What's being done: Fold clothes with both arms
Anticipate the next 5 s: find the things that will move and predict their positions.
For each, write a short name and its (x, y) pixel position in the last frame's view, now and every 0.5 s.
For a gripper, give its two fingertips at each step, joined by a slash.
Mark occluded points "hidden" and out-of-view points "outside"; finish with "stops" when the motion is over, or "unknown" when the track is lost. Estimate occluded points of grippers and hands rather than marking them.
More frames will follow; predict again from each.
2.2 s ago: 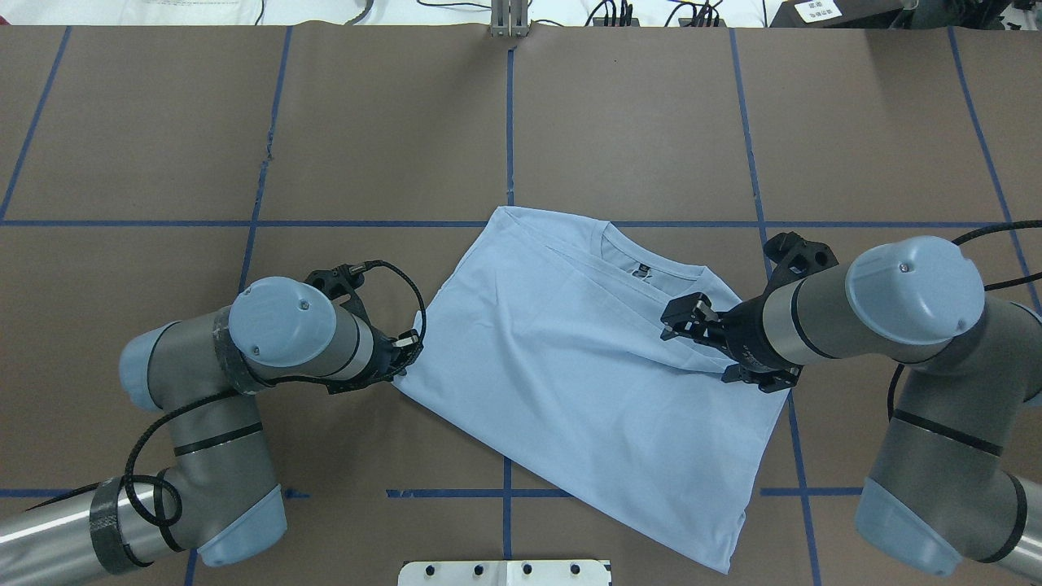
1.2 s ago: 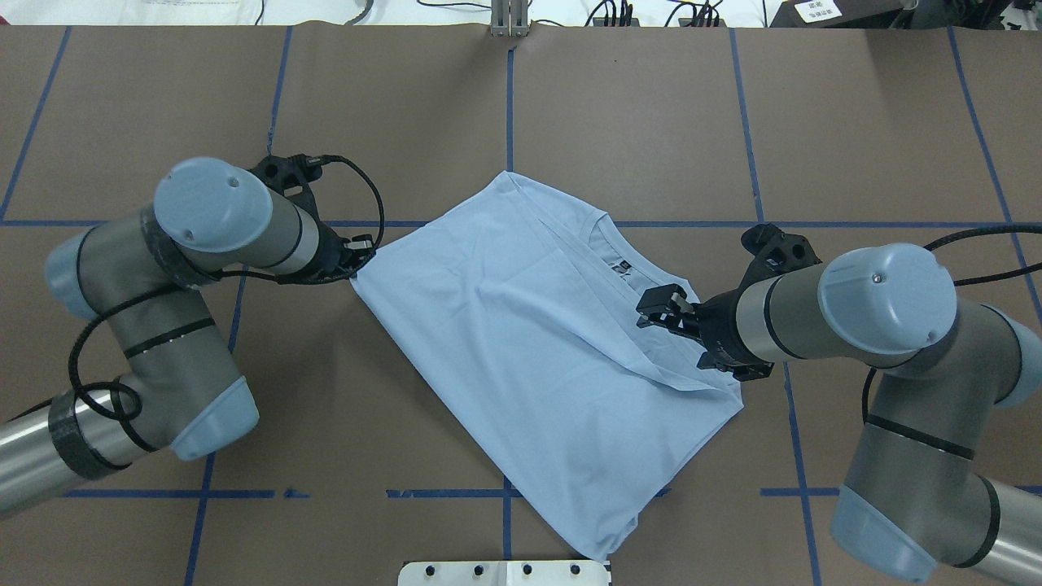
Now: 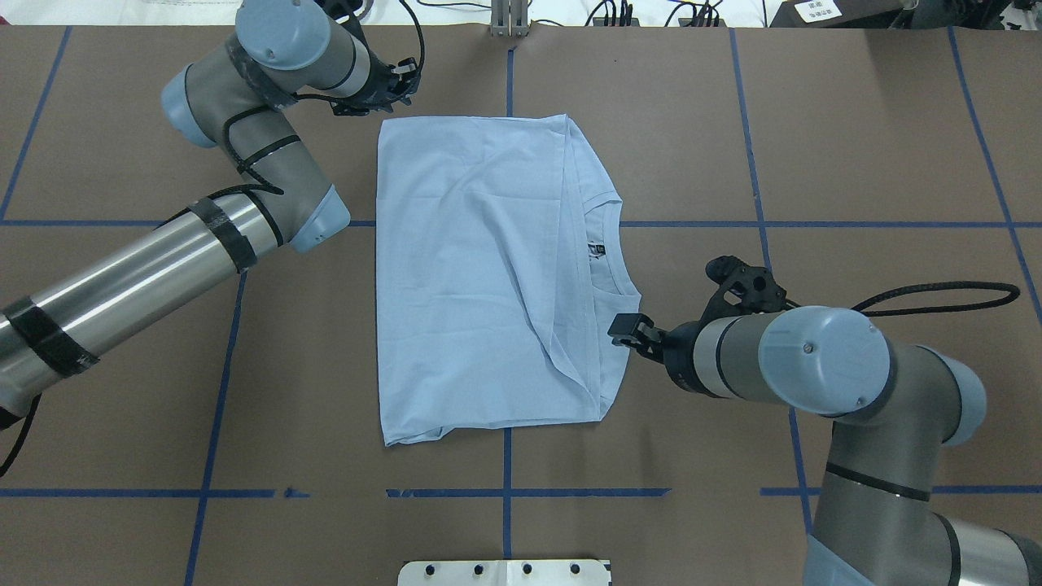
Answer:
robot's left gripper: (396, 107)/(403, 104) (387, 130)/(405, 122) (385, 136)/(403, 128) (381, 140)/(399, 132) (379, 142)/(397, 134) (371, 145)/(389, 137) (368, 147)/(386, 139) (374, 156)/(391, 147) (402, 248)/(419, 235) (392, 384)/(414, 368) (387, 428)/(410, 411)
robot's right gripper: (618, 341)/(673, 373) (581, 375)/(636, 402) (572, 377)/(626, 403) (573, 387)/(623, 410) (576, 389)/(622, 410) (582, 391)/(617, 407) (592, 395)/(602, 399) stops

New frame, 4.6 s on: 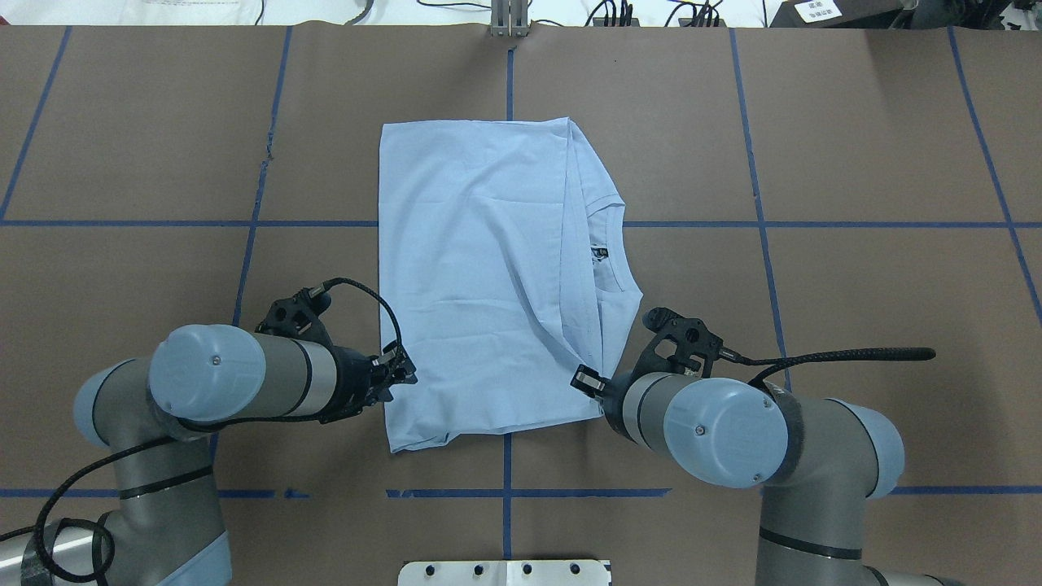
light blue T-shirt: (500, 278) (500, 278) (500, 278) (503, 289) (510, 312) (521, 329) (518, 288) (519, 273) (511, 256) (502, 236) (502, 236)
robot's left gripper: (391, 393)/(414, 377) (387, 429)/(409, 412) (387, 443)/(409, 427) (398, 441)/(400, 440) (403, 463)/(403, 462) (399, 454)/(400, 453) (416, 315)/(417, 315) (395, 229)/(395, 229) (395, 184)/(396, 184) (357, 138)/(375, 130) (326, 127)/(353, 119)
robot's right gripper: (599, 392)/(601, 393) (599, 392)/(600, 393) (599, 392)/(600, 393) (599, 393)/(601, 394) (624, 428)/(626, 429) (632, 410)/(634, 411) (608, 295)/(609, 297) (598, 226)/(599, 227) (587, 195)/(588, 196) (590, 135)/(618, 150) (640, 107)/(692, 132)

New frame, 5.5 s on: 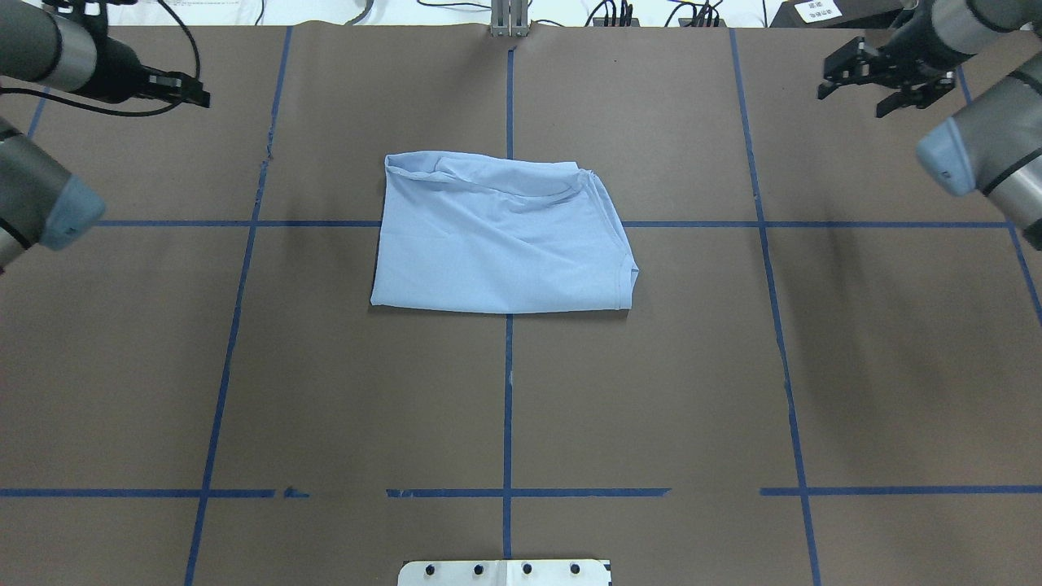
robot's left gripper: (173, 97)/(203, 101) outside outside outside outside outside outside outside stops
robot's right gripper: (829, 95)/(883, 110) (1008, 117)/outside (1036, 140)/outside (1036, 146)/outside (1032, 169)/outside (1028, 183)/outside (1022, 188)/outside (1036, 196)/outside (1040, 201)/outside (1038, 199)/outside outside

